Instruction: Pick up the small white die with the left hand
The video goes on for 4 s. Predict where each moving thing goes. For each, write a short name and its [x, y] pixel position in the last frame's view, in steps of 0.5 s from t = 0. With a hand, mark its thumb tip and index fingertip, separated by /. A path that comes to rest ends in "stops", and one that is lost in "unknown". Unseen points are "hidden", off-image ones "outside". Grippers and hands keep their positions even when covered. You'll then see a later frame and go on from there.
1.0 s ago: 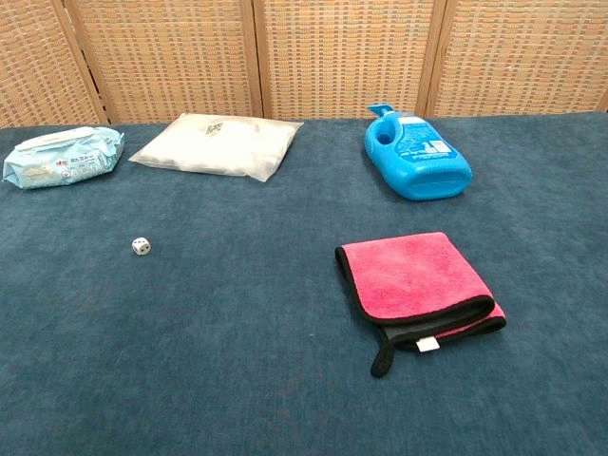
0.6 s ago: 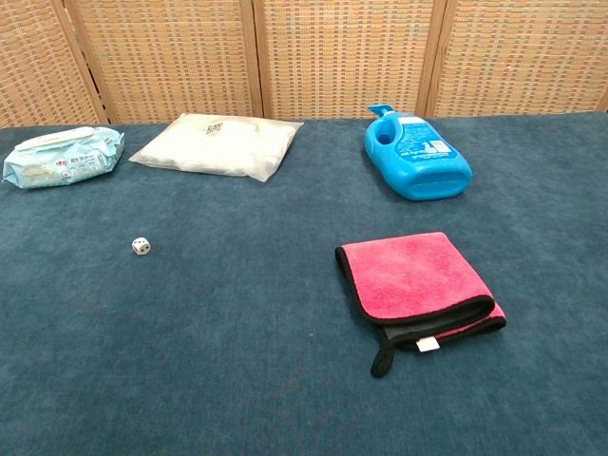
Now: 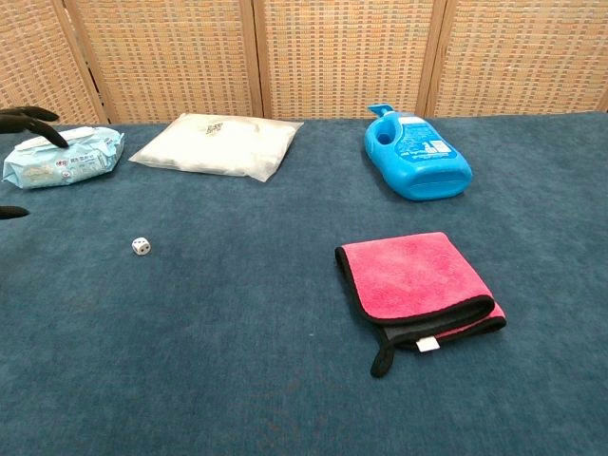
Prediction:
small white die: [142, 246] [142, 246] [142, 246] [142, 245] [141, 241] [126, 209] [97, 98] [143, 225] [134, 359]
left robot hand: [28, 212]/[67, 145] [101, 220]/[122, 194] [115, 255]/[135, 229] [134, 253]/[151, 232] [141, 247]/[151, 232] [126, 215]/[132, 201] [96, 105]/[101, 88] [64, 39]/[81, 0] outside

